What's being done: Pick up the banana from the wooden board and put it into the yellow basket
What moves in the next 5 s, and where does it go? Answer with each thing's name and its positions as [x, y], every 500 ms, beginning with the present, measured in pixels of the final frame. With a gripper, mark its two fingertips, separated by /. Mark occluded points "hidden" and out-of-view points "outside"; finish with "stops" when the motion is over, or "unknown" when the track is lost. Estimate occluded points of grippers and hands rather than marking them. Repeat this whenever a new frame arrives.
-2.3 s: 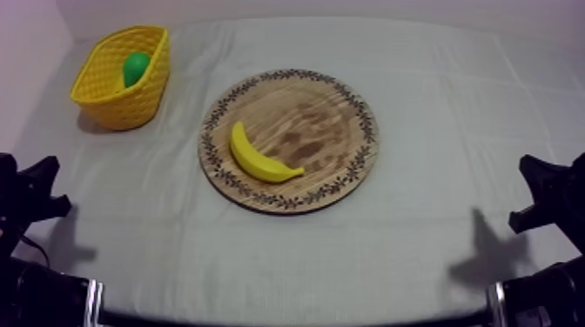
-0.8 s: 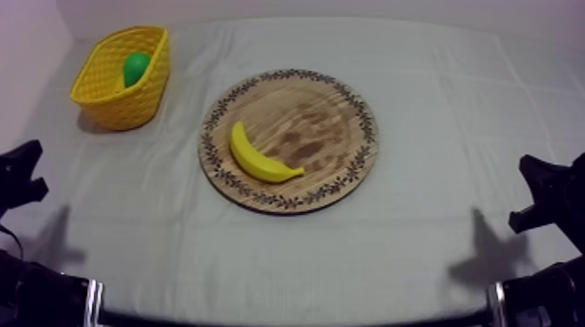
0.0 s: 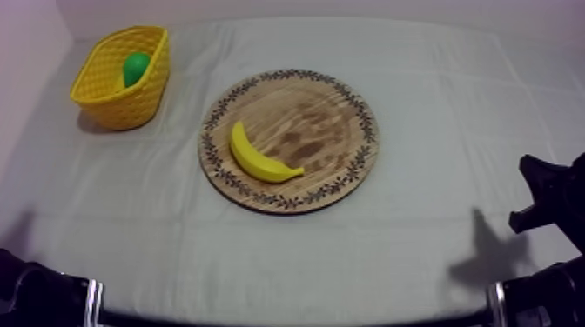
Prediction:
robot's left gripper: outside outside [97, 6]/[97, 6] [161, 51]/[161, 51] [187, 70]/[187, 70] [186, 98]/[186, 98] [171, 115]/[212, 106] [164, 131]/[229, 117] [189, 153]/[255, 149] [210, 163]/[272, 160] [215, 161]/[272, 156]

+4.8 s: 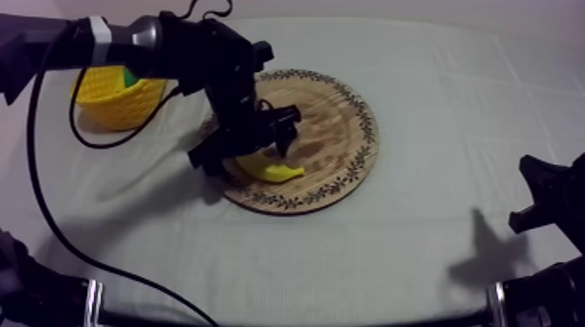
yellow banana: [258, 161] [258, 161] [258, 161] [260, 160] [262, 161] [258, 156] [244, 140] [200, 116] [135, 107] [94, 94] [82, 57]
robot's left gripper: [215, 162]/[274, 158] [216, 158]/[271, 152] [221, 156]/[270, 153] [226, 156]/[268, 156] [235, 155]/[259, 155] [232, 151]/[255, 151] [220, 132]/[242, 131] [177, 113]/[200, 108] [115, 110]/[136, 103] [72, 100]/[92, 91] [62, 56]/[81, 51]

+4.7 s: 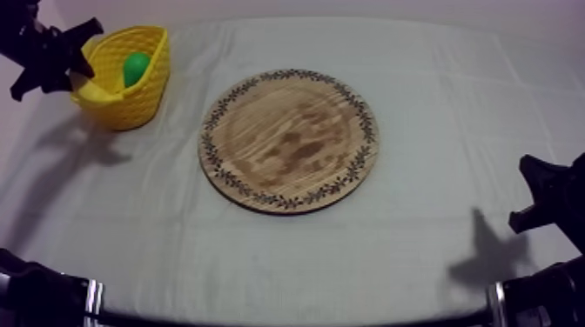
yellow banana: [83, 86] [81, 38] [94, 43] [105, 49] [110, 53] [120, 64] [128, 81] stops
robot's left gripper: [66, 87]/[85, 79] [63, 32]/[82, 28] [82, 29]/[99, 29] [94, 38]/[109, 39] [101, 49]/[115, 49] [92, 47]/[116, 47] [81, 51]/[131, 46] [56, 45]/[93, 35] [36, 87]/[45, 86] [19, 132]/[20, 132] [16, 162]/[16, 162]

